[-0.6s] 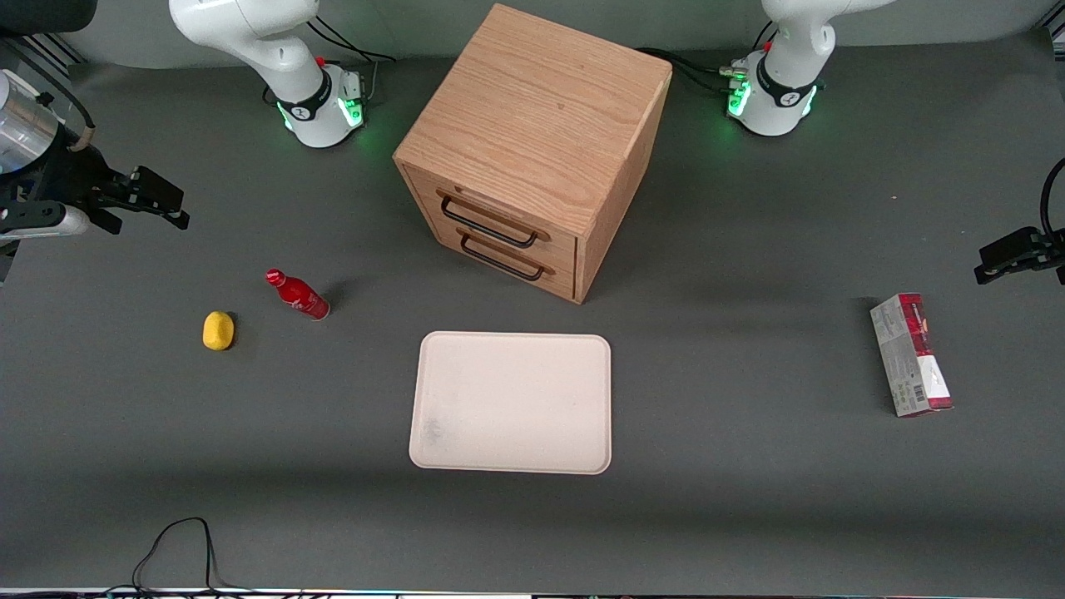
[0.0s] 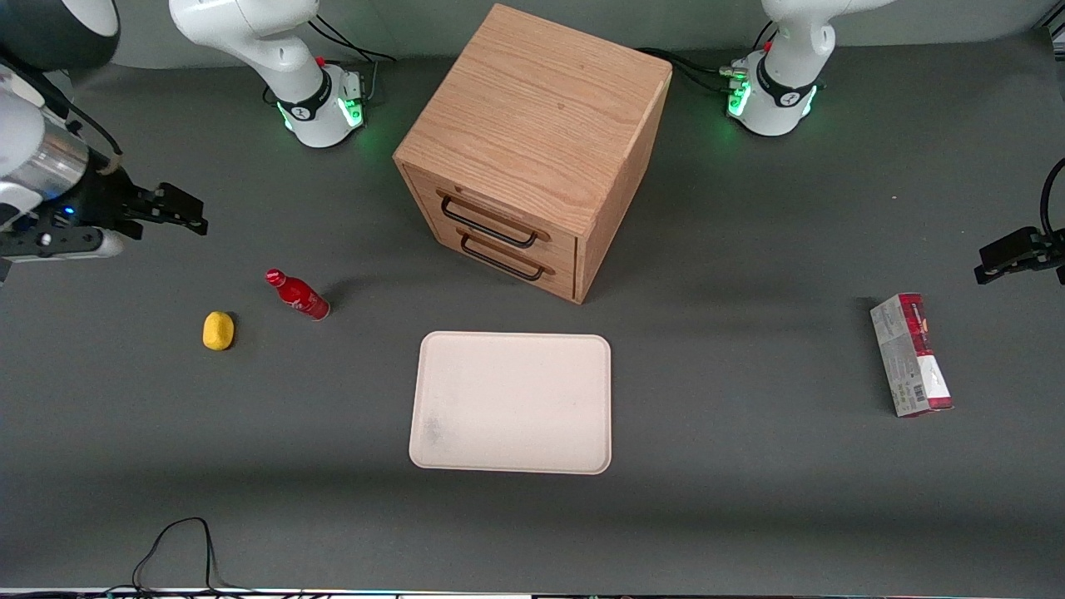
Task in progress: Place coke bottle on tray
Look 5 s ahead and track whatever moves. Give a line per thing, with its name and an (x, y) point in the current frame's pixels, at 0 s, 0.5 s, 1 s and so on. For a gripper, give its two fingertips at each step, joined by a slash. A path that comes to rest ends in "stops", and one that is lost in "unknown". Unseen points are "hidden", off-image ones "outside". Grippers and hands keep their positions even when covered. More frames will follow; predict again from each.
red coke bottle: (299, 295) (299, 295) (299, 295) (299, 295) (300, 295) (291, 299) (270, 309) (311, 355) (403, 420) (433, 437) (433, 436)
gripper: (147, 234)/(206, 230) (223, 274)/(271, 271) (251, 286)/(296, 284) (266, 291)/(296, 290) (275, 289)/(301, 288) (276, 293)/(294, 292) (226, 296)/(249, 293) (277, 353)/(303, 345) (390, 425)/(412, 416) (411, 436)/(435, 428) (377, 436)/(430, 423)

